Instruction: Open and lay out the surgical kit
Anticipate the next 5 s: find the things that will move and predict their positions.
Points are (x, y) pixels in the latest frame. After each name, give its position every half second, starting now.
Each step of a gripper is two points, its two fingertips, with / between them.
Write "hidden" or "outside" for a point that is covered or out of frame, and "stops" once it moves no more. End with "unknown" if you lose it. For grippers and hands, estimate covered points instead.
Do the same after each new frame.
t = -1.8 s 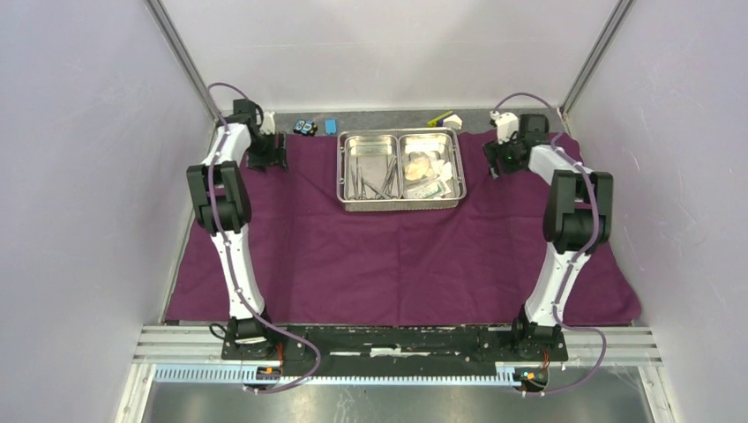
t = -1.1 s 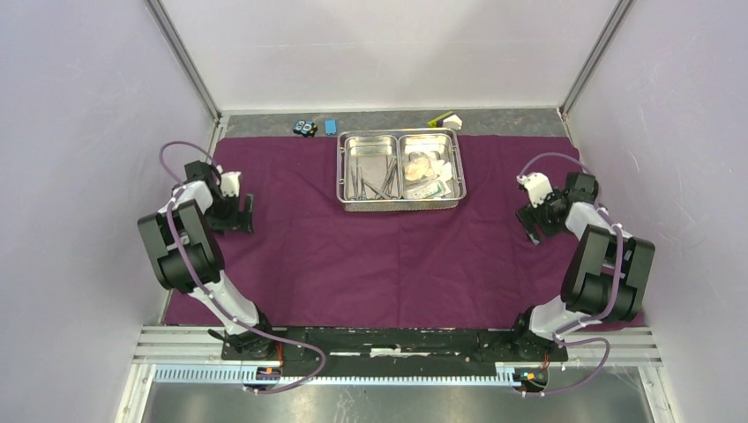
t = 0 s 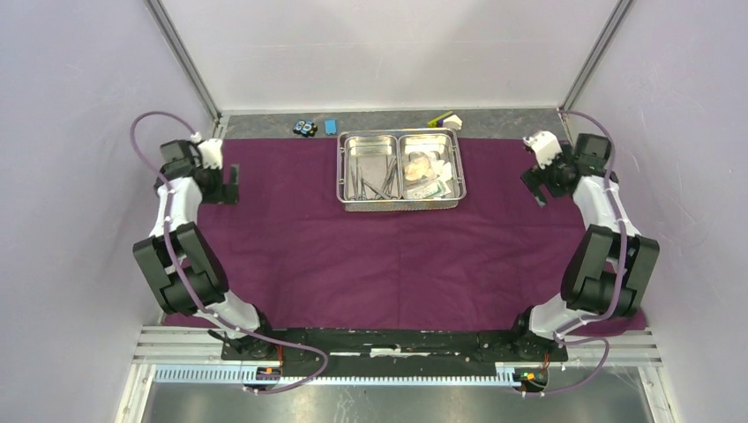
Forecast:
robot's left gripper: (207, 197)/(238, 199) (256, 159)/(282, 159) (243, 168)/(270, 166) (227, 175)/(255, 172) (244, 244)/(270, 256) (239, 260)/(264, 276) (227, 269)/(252, 286) (213, 260)/(237, 279) (263, 177)/(288, 189) (300, 161)/(324, 163) (312, 149)/(333, 145)
robot's right gripper: (534, 194)/(560, 174) (518, 165)/(543, 152) (524, 164)/(550, 152) (535, 180)/(562, 163) (523, 266)/(541, 242) (529, 272)/(546, 245) (534, 277)/(550, 250) (538, 291)/(554, 263) (514, 213)/(537, 193) (484, 173)/(508, 159) (469, 162)/(491, 151)

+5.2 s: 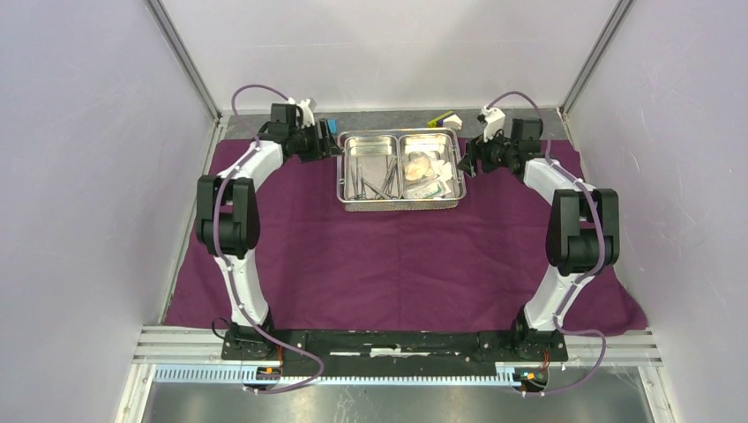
steel two-compartment tray: (401, 169) (397, 169) (393, 168) (389, 167) stops
flat white and green packet: (427, 189) (423, 189) (419, 189) (415, 188) stops
robot's left gripper: (324, 156)/(341, 152) (339, 165)/(345, 164) (337, 164)/(343, 162) (329, 163)/(335, 161) (301, 160)/(324, 153) (250, 180)/(276, 179) (235, 203)/(264, 210) (228, 206)/(258, 215) (224, 206)/(254, 216) (200, 230)/(231, 237) (185, 260)/(216, 263)
robot's right gripper: (459, 165)/(476, 156) (451, 175)/(460, 170) (450, 173)/(457, 170) (442, 173)/(449, 170) (464, 175)/(485, 160) (514, 244)/(534, 221) (533, 293)/(546, 266) (545, 316)/(558, 286) (550, 311)/(562, 280) (568, 298)/(586, 271) (583, 309)/(604, 287)

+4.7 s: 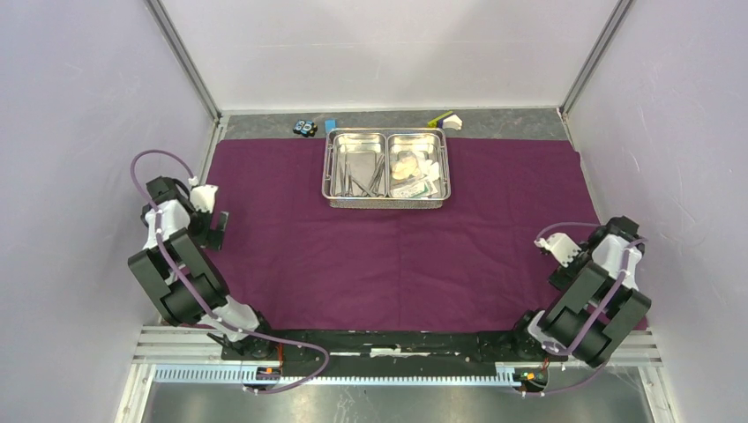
steel two-compartment tray: (386, 167) (386, 167) (386, 167) (386, 167) (386, 167) (386, 167) (376, 168) (343, 171) (322, 168) stops
clear bag with colourful contents: (404, 167) (404, 167) (404, 167) (404, 167) (404, 167) (404, 167) (395, 168) (363, 171) (341, 168) stops
crumpled white gauze: (429, 169) (429, 169) (429, 169) (429, 169) (429, 169) (429, 169) (419, 170) (386, 172) (364, 168) stops
flat white and green packet: (411, 188) (411, 188) (411, 188) (411, 188) (411, 188) (411, 188) (402, 190) (369, 193) (348, 189) stops
robot's left gripper: (187, 245)/(219, 250) (180, 270)/(212, 271) (167, 276)/(200, 276) (182, 221)/(214, 223) (294, 146)/(316, 150) (320, 154)/(337, 156) (324, 164)/(330, 164) (282, 168)/(286, 167) (269, 169)/(273, 168) (268, 164)/(280, 162) (276, 136)/(300, 138)
robot's right gripper: (578, 306)/(598, 282) (586, 316)/(608, 294) (591, 315)/(615, 294) (569, 253)/(592, 228) (504, 209)/(525, 186) (498, 210)/(521, 190) (496, 213)/(518, 193) (495, 215)/(517, 196) (495, 216)/(516, 197) (494, 217)/(515, 198) (486, 202)/(508, 182)

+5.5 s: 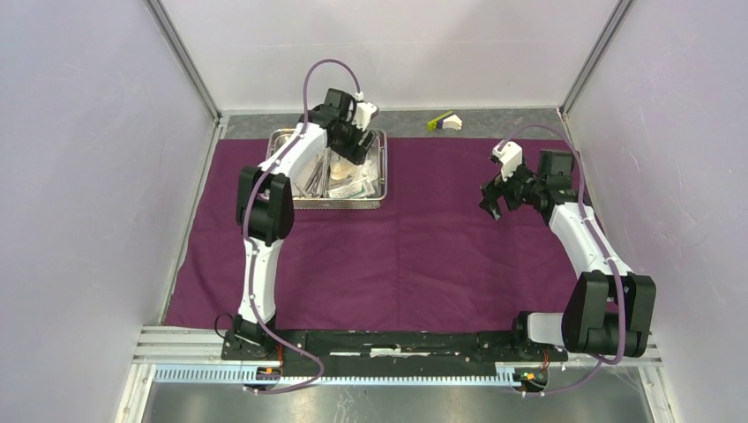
clear bag with colourful contents: (342, 168) (342, 168) (341, 167) (370, 192) (389, 210) (400, 216) (429, 225) (466, 244) (503, 262) (528, 275) (533, 275)
robot's left gripper: (345, 149)/(363, 161) (341, 166)/(351, 172) (345, 163)/(345, 163) (368, 185)/(369, 186) (396, 209)/(396, 210) (396, 208)/(398, 211) (377, 189)/(390, 214) (366, 183)/(381, 209) (357, 179)/(374, 203) (351, 175)/(370, 200) (348, 173)/(367, 197)
robot's right gripper: (480, 203)/(501, 183) (480, 205)/(501, 185) (478, 204)/(499, 185) (425, 198)/(437, 176) (403, 207)/(409, 190) (404, 205)/(404, 203) (454, 213)/(454, 213) (531, 237)/(532, 235) (519, 251)/(521, 247) (506, 271)/(519, 249) (515, 270)/(530, 248)

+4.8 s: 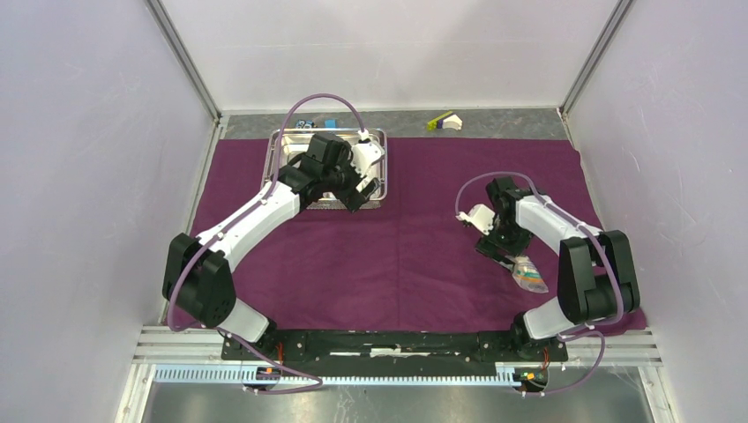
robot's left gripper: (349, 174)/(368, 198) (346, 173)/(366, 197) (343, 173)/(363, 197) (342, 172)/(362, 196) (336, 154)/(359, 170) (344, 161)/(367, 173) (350, 165)/(373, 175) (354, 169)/(365, 174) (357, 170)/(358, 171) (351, 148)/(352, 148) (358, 159)/(358, 159)
robot's right gripper: (510, 270)/(524, 247) (519, 273)/(535, 252) (514, 270)/(532, 250) (516, 260)/(537, 242) (494, 239)/(513, 220) (479, 232)/(496, 213) stops

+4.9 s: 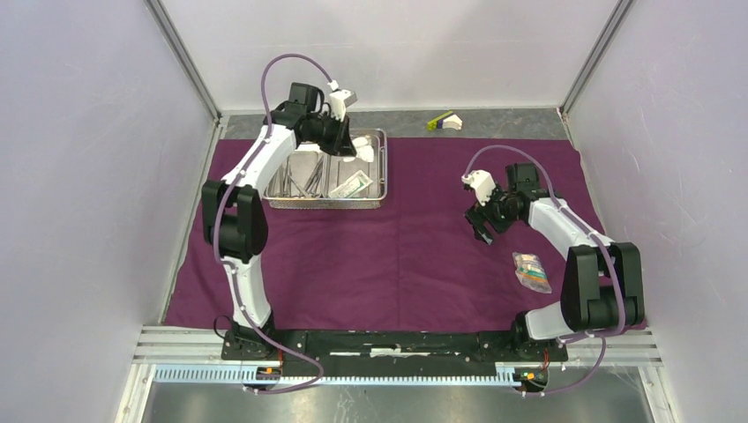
crumpled white gauze: (360, 150) (412, 216) (472, 264) (496, 268) (495, 273) stops
robot's left gripper: (355, 153)/(356, 153) (407, 213)/(407, 214) (468, 259)/(468, 260) (494, 266)/(494, 266) (490, 269)/(491, 272) (483, 256)/(487, 280) (467, 224)/(475, 255) (358, 152)/(379, 171) (345, 172)/(367, 185) (345, 176)/(364, 186) (350, 177)/(357, 181)
robot's right gripper: (476, 236)/(493, 217) (509, 218)/(534, 206) (537, 216)/(567, 211) (537, 218)/(566, 214) (535, 217)/(564, 213) (534, 218)/(563, 214) (532, 218)/(560, 213) (526, 214)/(554, 208) (527, 215)/(555, 208) (527, 218)/(554, 212) (527, 220)/(554, 215)

